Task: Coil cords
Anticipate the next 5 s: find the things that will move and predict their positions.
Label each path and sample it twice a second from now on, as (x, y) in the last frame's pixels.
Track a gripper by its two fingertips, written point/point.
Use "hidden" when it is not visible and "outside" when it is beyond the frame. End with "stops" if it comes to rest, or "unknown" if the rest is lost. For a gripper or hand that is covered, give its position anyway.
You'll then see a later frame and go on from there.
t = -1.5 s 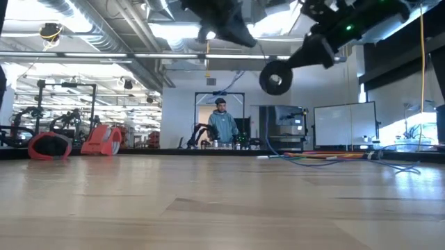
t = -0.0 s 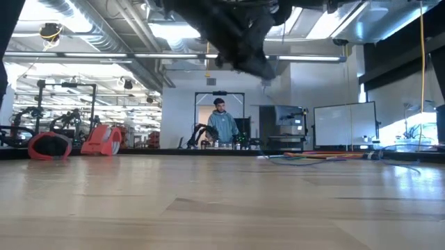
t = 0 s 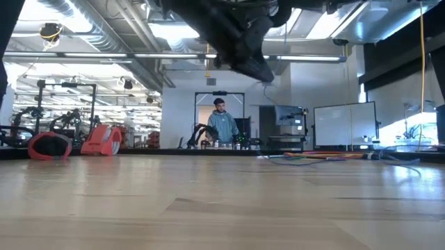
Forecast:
black spool: (275, 10) (276, 16) (277, 23) (278, 25) (279, 25) (279, 25) (280, 24) hidden hidden hidden hidden
blue cord: (301, 138) (298, 134) (295, 131) (315, 131) (315, 131) (315, 132) (313, 135) (309, 137) (304, 135) (300, 133) (300, 133)
robot's left gripper: (268, 79)/(271, 78) (257, 87)/(261, 88) (259, 84)/(262, 85) (267, 85)/(270, 83) (291, 83)/(294, 76) (303, 97)/(307, 90) (307, 106)/(309, 103) (287, 128)/(287, 128) (249, 172)/(249, 172) (227, 162)/(228, 162) (270, 52)/(273, 50)
robot's right gripper: (286, 4)/(286, 4) (288, 10)/(288, 10) (288, 16)/(288, 16) (289, 19)/(289, 19) (289, 19)/(289, 19) (289, 19)/(289, 19) (289, 21)/(289, 21) (288, 4)/(288, 4) outside outside outside

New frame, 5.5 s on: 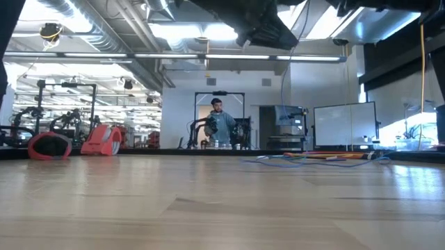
black spool: (291, 1) (292, 1) (291, 1) (291, 1) (291, 1) (291, 1) (291, 1) (290, 4) (286, 15) (273, 51) (264, 55)
blue cord: (300, 132) (300, 132) (300, 132) (301, 132) (300, 132) (299, 132) (299, 132) (294, 133) (289, 135) (290, 139) (301, 142)
robot's left gripper: (293, 46)/(297, 44) (299, 53)/(303, 52) (287, 41)/(291, 41) (286, 58)/(291, 58) (286, 68)/(289, 68) (269, 74)/(272, 76) (282, 75)/(286, 75) (272, 79)/(273, 79) (240, 30)/(240, 30) (254, 16)/(254, 16) (282, 36)/(282, 36)
robot's right gripper: outside outside outside outside outside outside outside outside (298, 6)/(298, 6) (284, 42)/(284, 42) (274, 41)/(274, 41)

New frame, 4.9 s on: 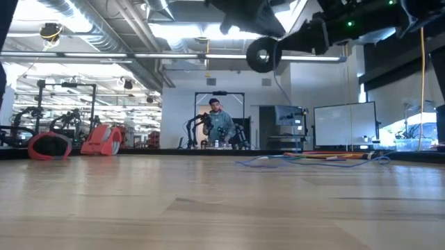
black spool: (264, 55) hidden hidden hidden (275, 1) (277, 9) (282, 46) (266, 53) (263, 33) (263, 14) hidden
blue cord: (300, 142) (301, 140) (301, 138) (298, 136) (296, 135) (288, 134) (283, 137) (291, 138) (301, 137) (296, 133) (300, 131)
robot's left gripper: (283, 32)/(283, 32) (283, 40)/(283, 40) (275, 59)/(277, 59) (273, 56)/(278, 55) (278, 62)/(280, 62) (250, 60)/(250, 60) (245, 39)/(245, 39) (271, 26)/(271, 25) (279, 30)/(281, 30) (289, 21)/(290, 20) (298, 44)/(299, 44)
robot's right gripper: (275, 46)/(275, 46) (274, 11)/(274, 11) outside outside outside outside (292, 35)/(292, 35) (277, 45)/(277, 45) (275, 26)/(275, 26) (275, 9)/(275, 9) outside

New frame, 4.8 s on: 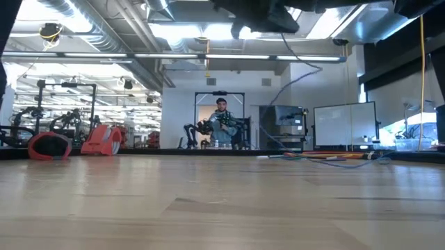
black spool: hidden hidden (265, 12) (265, 17) (265, 20) (267, 18) (268, 18) (268, 18) (266, 17) (262, 12) (265, 39)
blue cord: (303, 131) (295, 132) (293, 133) (299, 136) (307, 142) (307, 142) (307, 142) (307, 142) (293, 142) (285, 142) (288, 141)
robot's left gripper: (296, 29)/(297, 28) (294, 64)/(295, 63) (278, 84)/(286, 83) (252, 53)/(258, 49) (253, 58)/(259, 56) (274, 82)/(278, 78) (285, 78)/(289, 74) (286, 76)/(289, 74) (265, 81)/(265, 81) (233, 81)/(233, 81) (226, 51)/(226, 51)
robot's right gripper: (277, 1)/(277, 1) outside (278, 3)/(278, 3) (277, 13)/(278, 13) (278, 14)/(278, 14) (280, 12)/(281, 12) (280, 13)/(281, 13) (280, 12)/(280, 12) (279, 11)/(279, 11) (275, 6)/(276, 6) (276, 29)/(276, 29)

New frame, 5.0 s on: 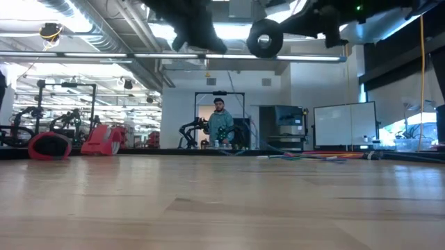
black spool: (265, 39) hidden hidden hidden hidden hidden hidden hidden hidden hidden (269, 2)
blue cord: (288, 141) (299, 138) (311, 135) (316, 132) (311, 127) (306, 123) (304, 118) (306, 116) (307, 116) (306, 116) (295, 119)
robot's left gripper: (226, 51)/(226, 51) (258, 23)/(258, 22) (279, 33)/(279, 33) (276, 41)/(276, 41) (274, 50)/(274, 49) (274, 49)/(275, 48) (283, 59)/(284, 59) (287, 58)/(294, 49) (288, 49)/(295, 43) (297, 37)/(301, 32) (267, 55)/(268, 55)
robot's right gripper: (276, 29)/(276, 29) (269, 44)/(269, 44) (262, 32)/(262, 32) (263, 9)/(263, 9) outside outside outside outside outside outside outside

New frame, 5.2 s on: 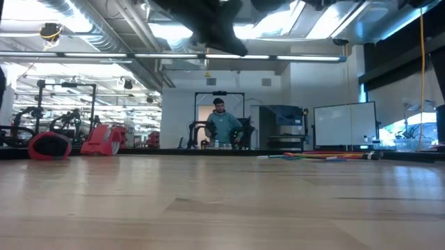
black spool: (269, 2) (269, 20) (263, 44) (254, 51) hidden hidden hidden hidden hidden hidden hidden
blue cord: (289, 121) (280, 127) (283, 128) (289, 126) (293, 120) (294, 118) (294, 118) (289, 120) (283, 123) (283, 129) (285, 133)
robot's left gripper: (245, 53)/(245, 53) (223, 44)/(224, 44) (241, 17)/(241, 17) (262, 19)/(263, 19) (267, 24)/(268, 24) (267, 32)/(268, 32) (261, 48)/(262, 48) (247, 74)/(247, 74) (247, 73)/(247, 73) (246, 76)/(246, 76) (217, 88)/(221, 87)
robot's right gripper: outside (281, 10)/(281, 10) (275, 40)/(275, 40) (261, 43)/(261, 43) (255, 17)/(255, 17) outside outside outside outside outside outside

